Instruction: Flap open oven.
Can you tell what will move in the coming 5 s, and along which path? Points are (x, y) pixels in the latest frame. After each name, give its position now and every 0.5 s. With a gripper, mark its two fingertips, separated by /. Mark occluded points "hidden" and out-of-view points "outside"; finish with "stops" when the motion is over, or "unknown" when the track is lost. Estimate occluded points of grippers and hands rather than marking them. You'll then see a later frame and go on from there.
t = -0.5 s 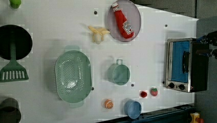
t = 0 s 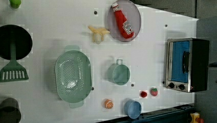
blue oven door with black handle: (180, 61) (180, 61) (180, 61) (180, 61) (180, 61) (180, 61) (180, 61) (180, 61) (175, 61) (167, 61) (162, 61)
black robot gripper: outside outside outside (197, 72)/(197, 70) (193, 70)/(193, 69) (189, 65)/(189, 63) (186, 65)/(186, 64) (184, 64)/(184, 63) (174, 62)/(174, 60) (161, 62)/(161, 60) (154, 61)/(154, 59)

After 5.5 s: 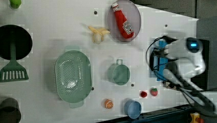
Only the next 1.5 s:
black robot gripper: (154, 54)/(154, 52) (174, 51)/(174, 49) (190, 61)/(190, 60) (195, 67)/(195, 65)

